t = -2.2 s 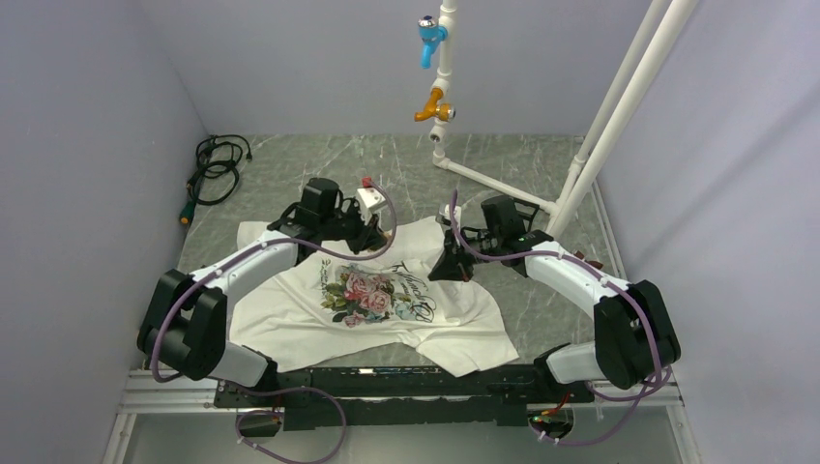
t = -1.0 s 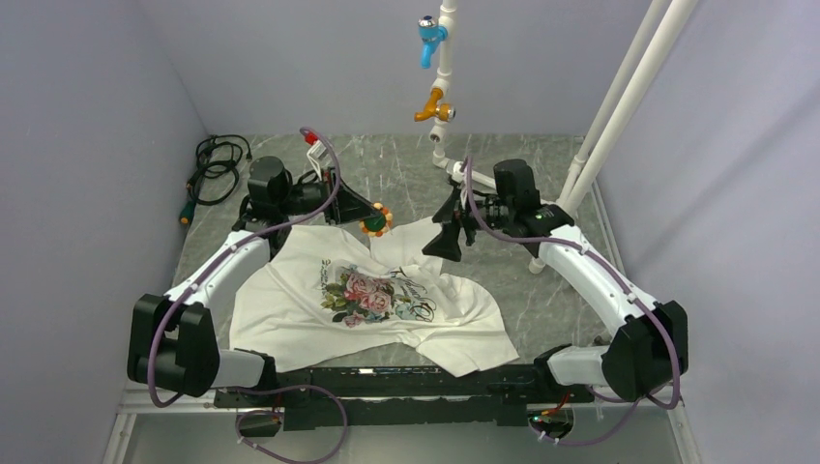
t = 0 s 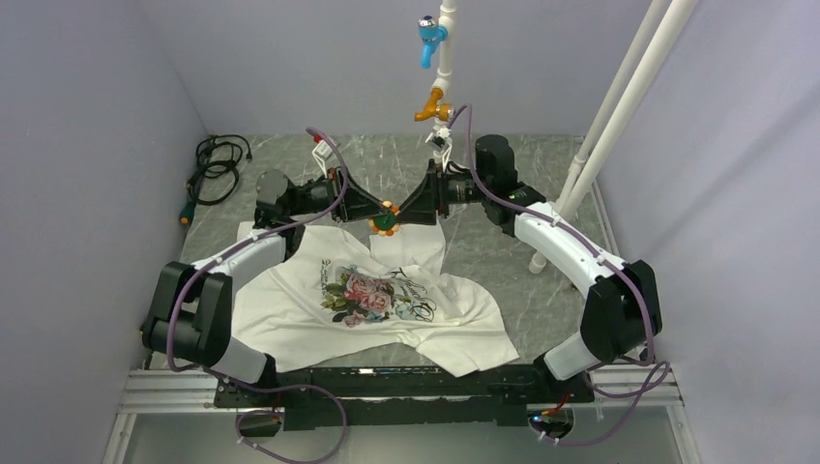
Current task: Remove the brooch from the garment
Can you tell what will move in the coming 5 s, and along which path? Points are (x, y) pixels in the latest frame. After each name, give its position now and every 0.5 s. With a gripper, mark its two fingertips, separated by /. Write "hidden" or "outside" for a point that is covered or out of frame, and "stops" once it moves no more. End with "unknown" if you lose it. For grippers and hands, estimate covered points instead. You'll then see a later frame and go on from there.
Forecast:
orange and green brooch: (386, 218) (387, 219) (389, 220) (391, 224) (394, 230) (396, 230) (396, 222) (399, 223) stops
robot's left gripper: (388, 209)/(388, 210) (389, 209)/(389, 210) (395, 210)/(395, 211) (383, 209)/(384, 214) (392, 222)/(393, 227) (397, 226)/(397, 226) (394, 217)/(394, 217) (398, 219)/(398, 219) stops
robot's right gripper: (395, 218)/(399, 209) (395, 221)/(396, 216) (395, 222)/(395, 220) (396, 225)/(396, 224) (398, 231)/(398, 231) (400, 234)/(400, 231) (403, 230)/(406, 219) (399, 219)/(402, 211) stops

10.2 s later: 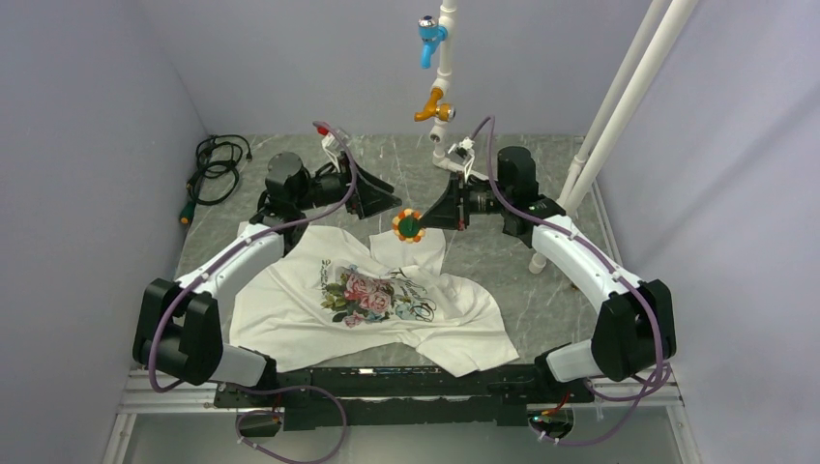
orange and green brooch: (409, 227) (409, 233) (410, 232) (409, 233) (409, 236) (409, 240) (410, 245) (410, 248) (410, 249) (418, 236) hidden
robot's left gripper: (393, 189)/(401, 201) (410, 201)/(418, 214) (413, 208)/(420, 221) (412, 198)/(420, 210) (407, 203)/(416, 218) (409, 207)/(411, 234) (404, 203)/(406, 227) (412, 203)/(413, 225) (418, 213)/(417, 232) (367, 160)/(386, 193) (333, 159)/(361, 184)
robot's right gripper: (417, 222)/(418, 222) (417, 228)/(417, 227) (418, 226)/(418, 226) (419, 226)/(419, 226) (418, 229)/(418, 229) (416, 238)/(416, 238) (417, 239)/(417, 239) (416, 240)/(416, 240) (415, 240)/(415, 240) (421, 231)/(421, 231) (457, 216)/(457, 215)

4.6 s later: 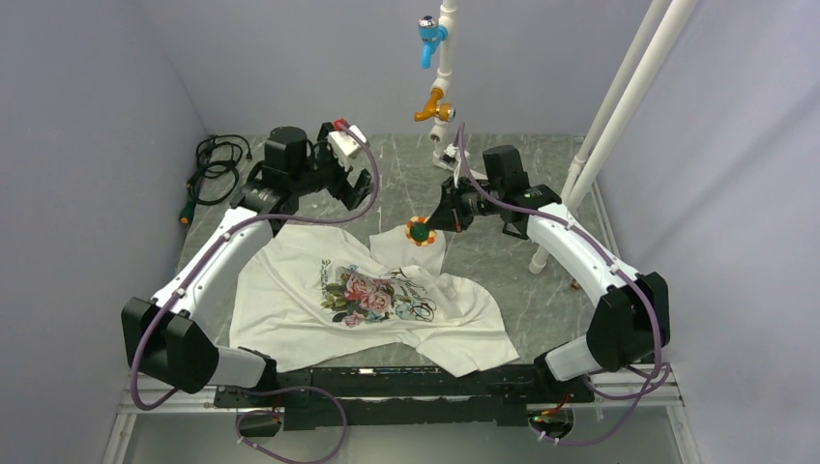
orange and green brooch: (420, 232) hidden hidden hidden hidden hidden hidden hidden (519, 223) stops
robot's left gripper: (353, 155)/(377, 186) (331, 163)/(359, 187) (333, 174)/(360, 192) (327, 181)/(355, 195) (323, 177)/(352, 192) (324, 178)/(352, 193) (324, 180)/(352, 195) (325, 180)/(353, 195) (327, 182)/(354, 198) (281, 188)/(308, 204) (242, 200)/(265, 219)
robot's right gripper: (427, 225)/(427, 225) (469, 218)/(470, 218) (500, 220)/(501, 220) (516, 213)/(516, 213) (518, 216)/(518, 215) (523, 215)/(523, 215) (521, 216)/(521, 215) (515, 221)/(522, 213) (502, 227)/(518, 210) (462, 209)/(487, 187) (437, 230)/(459, 214)

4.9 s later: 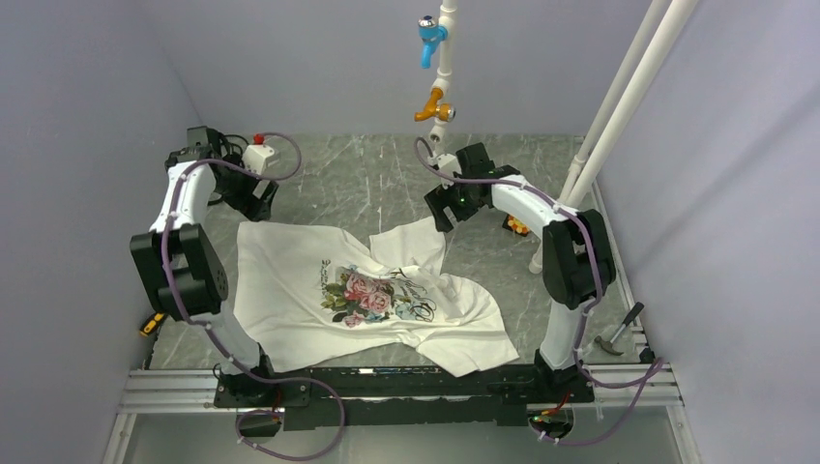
white floral T-shirt: (364, 296) (364, 296) (364, 296) (361, 288) (357, 276) (348, 263) stops
robot's left gripper: (246, 197)/(270, 217) (238, 207)/(260, 226) (232, 211)/(251, 228) (242, 223)/(242, 223) (229, 199)/(229, 199) (223, 183)/(223, 183) (214, 175)/(241, 188) (238, 202)/(257, 210) (248, 219)/(265, 227) (236, 248)/(255, 258) (235, 236)/(254, 249)
robot's right gripper: (438, 229)/(460, 212) (429, 231)/(450, 218) (430, 225)/(431, 224) (441, 200)/(441, 200) (457, 166)/(457, 166) (458, 138)/(459, 137) (446, 161)/(462, 140) (442, 203)/(451, 192) (443, 220)/(451, 209) (469, 203)/(476, 192) (459, 209)/(468, 194)

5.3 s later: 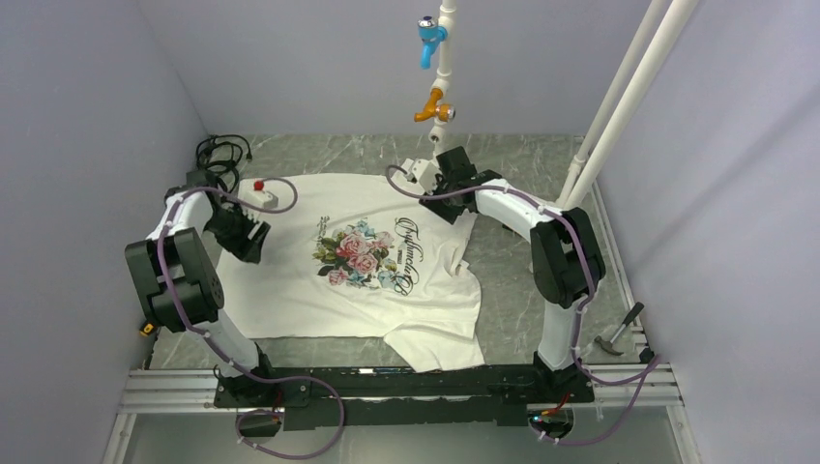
robot's left gripper: (243, 248)/(259, 261) (223, 281)/(236, 294) (271, 220)/(281, 243) (418, 311)/(410, 324) (447, 349)/(434, 363) (464, 345)/(449, 361) (455, 359)/(455, 359) (450, 360)/(450, 360) (444, 331)/(425, 350) (405, 254)/(400, 275) (393, 249)/(389, 269)
robot's right gripper: (445, 216)/(454, 201) (449, 233)/(460, 216) (452, 224)/(465, 208) (456, 224)/(468, 212) (455, 225)/(468, 213) (457, 225)/(470, 213) (460, 226)/(472, 215) (464, 217)/(476, 205) (460, 217)/(477, 202) (467, 214)/(474, 209) (463, 224)/(465, 222)

